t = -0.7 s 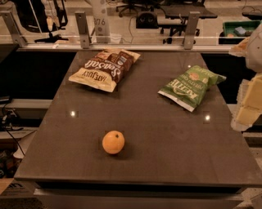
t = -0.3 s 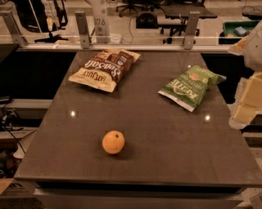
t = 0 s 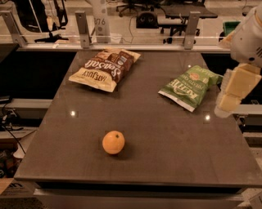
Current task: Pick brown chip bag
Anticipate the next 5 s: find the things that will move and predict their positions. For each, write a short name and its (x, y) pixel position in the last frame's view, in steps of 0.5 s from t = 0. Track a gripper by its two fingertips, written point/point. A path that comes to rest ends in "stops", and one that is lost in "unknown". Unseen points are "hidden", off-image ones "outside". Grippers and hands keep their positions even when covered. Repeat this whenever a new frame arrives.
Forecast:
robot gripper with tan fingers: (221, 114)/(220, 44) (196, 96)/(202, 39) (171, 84)/(186, 37) (147, 75)/(171, 36) (130, 71)/(161, 38) (118, 71)/(154, 42) (109, 70)/(150, 47) (101, 67)/(144, 50) (92, 64)/(137, 50) (85, 63)/(131, 51) (81, 67)/(128, 55)

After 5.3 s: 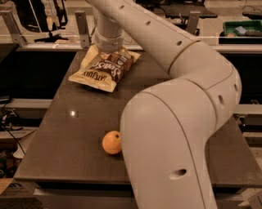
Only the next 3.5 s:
brown chip bag: (106, 70) (106, 70) (106, 71) (106, 70) (108, 68) (111, 64) (116, 56) (118, 50)
robot gripper with tan fingers: (83, 70)/(129, 57) (85, 74)/(128, 62) (89, 76)/(126, 65) (93, 76)/(123, 67) (97, 73)/(122, 66) (104, 67)/(122, 60) (112, 56)/(126, 49) (116, 48)/(130, 41)

